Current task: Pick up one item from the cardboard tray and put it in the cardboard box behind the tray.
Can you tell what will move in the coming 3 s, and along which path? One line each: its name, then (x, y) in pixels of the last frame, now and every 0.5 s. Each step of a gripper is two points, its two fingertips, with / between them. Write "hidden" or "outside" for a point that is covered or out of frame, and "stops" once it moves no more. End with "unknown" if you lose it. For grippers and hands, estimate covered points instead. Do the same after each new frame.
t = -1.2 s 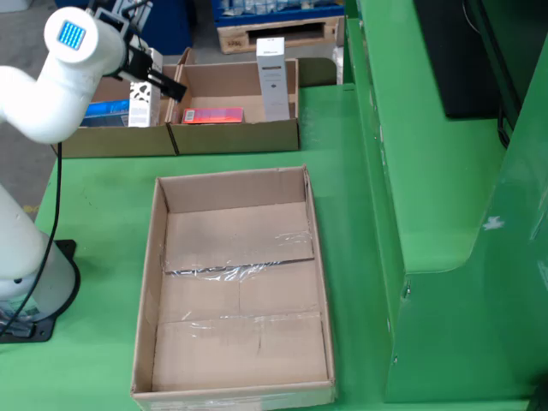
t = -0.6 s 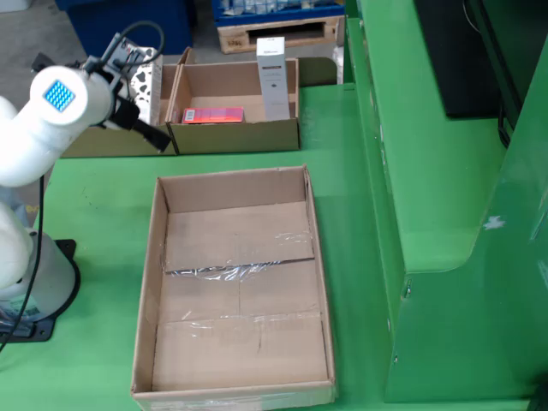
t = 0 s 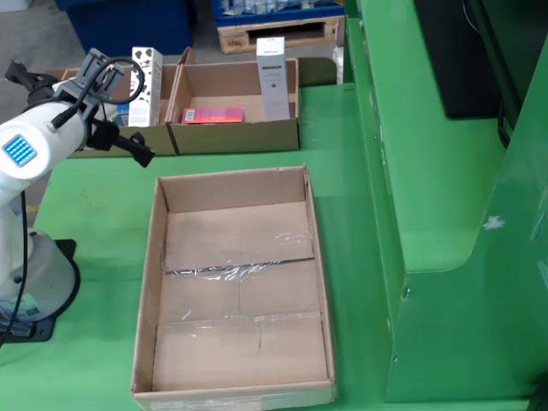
robot's right gripper: (59, 83)/(131, 127) (78, 96)/(143, 151) (91, 112)/(146, 180) (96, 133)/(140, 212) (94, 158)/(122, 248) (88, 176)/(105, 272) (87, 176)/(104, 272)

